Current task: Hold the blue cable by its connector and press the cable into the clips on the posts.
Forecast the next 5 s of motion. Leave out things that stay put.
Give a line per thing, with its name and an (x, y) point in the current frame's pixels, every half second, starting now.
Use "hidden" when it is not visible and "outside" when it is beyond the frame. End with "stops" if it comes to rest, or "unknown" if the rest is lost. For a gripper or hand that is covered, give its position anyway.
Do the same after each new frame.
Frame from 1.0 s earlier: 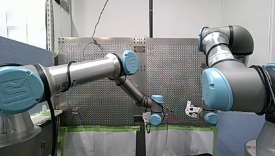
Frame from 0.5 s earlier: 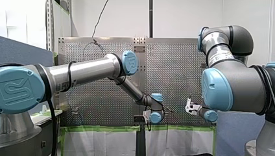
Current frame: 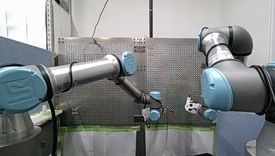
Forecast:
robot's left gripper: (160, 107) (159, 108) (161, 114) (167, 114) (172, 114) (172, 114) (172, 113) (172, 113) (173, 110) (171, 101) (167, 97)

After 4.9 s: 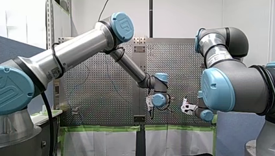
robot's left gripper: (167, 98) (165, 93) (161, 85) (158, 79) (153, 71) (146, 62) (141, 55) (139, 66) (133, 80) (131, 82) (131, 82)
robot's right gripper: (187, 106) (186, 106) (186, 106) (186, 107) (186, 105) (186, 98) (188, 90) (188, 80) (186, 80) stops

